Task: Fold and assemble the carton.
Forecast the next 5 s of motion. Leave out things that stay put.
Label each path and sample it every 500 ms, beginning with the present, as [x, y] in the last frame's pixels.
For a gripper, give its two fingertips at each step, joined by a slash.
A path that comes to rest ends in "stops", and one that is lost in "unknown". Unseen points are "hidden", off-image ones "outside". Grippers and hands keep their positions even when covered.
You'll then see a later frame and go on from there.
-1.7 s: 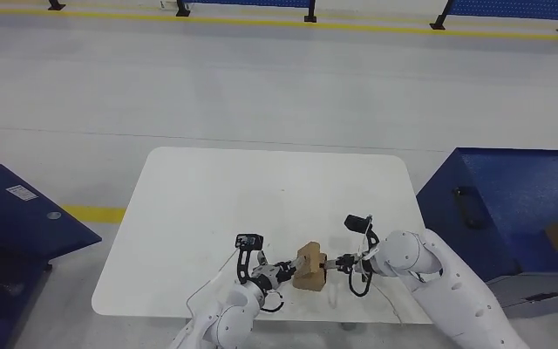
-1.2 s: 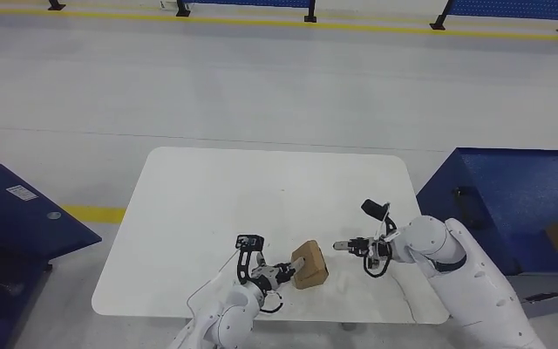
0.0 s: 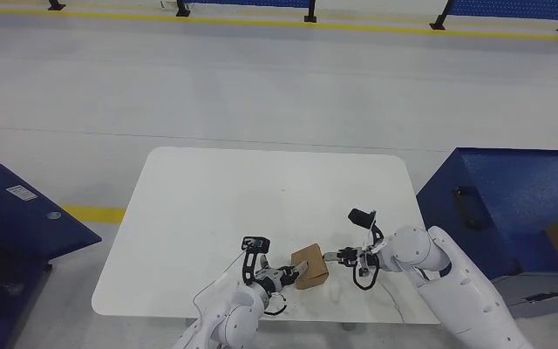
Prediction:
robot's left gripper: [268, 258]/[309, 261] [269, 259]/[310, 261] [269, 259]/[310, 262] [269, 261]/[310, 264] [270, 260]/[311, 263] [273, 257]/[313, 261] [277, 247]/[315, 255] [297, 238]/[342, 265] [325, 249]/[328, 251] [322, 251]/[322, 251] [324, 249]/[334, 261]
robot's right gripper: [322, 255]/[360, 266] [326, 254]/[364, 266] [321, 255]/[358, 266] [318, 257]/[356, 268] [316, 262]/[356, 271] [316, 249]/[353, 260] [331, 232]/[359, 251] [370, 203]/[375, 232] [370, 202]/[375, 232] [372, 198]/[376, 228] [372, 198]/[376, 228]

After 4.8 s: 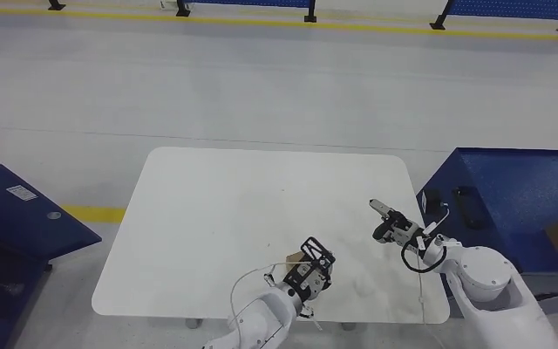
brown cardboard carton: [305, 270] [306, 269] [306, 268] [307, 268] [311, 260] [301, 247] [294, 241] stops
robot's left gripper: [331, 253]/[331, 254] [293, 242]/[324, 283] [286, 243]/[314, 287] [293, 246]/[315, 283] [296, 242]/[321, 267] [284, 248]/[310, 251] [264, 212]/[307, 224] [302, 220]/[304, 221] [302, 225]/[303, 225] stops

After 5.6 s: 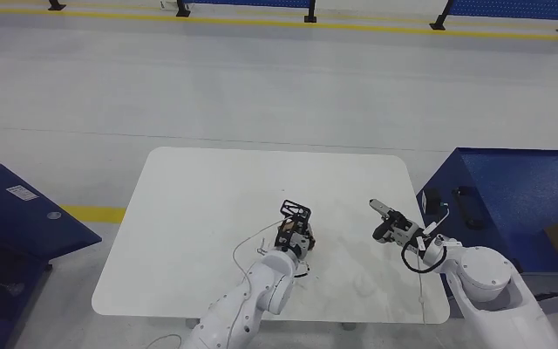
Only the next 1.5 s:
robot's left gripper: [308, 222]/[308, 222] [306, 211]/[306, 212] [281, 210]/[321, 229] [274, 210]/[325, 234]

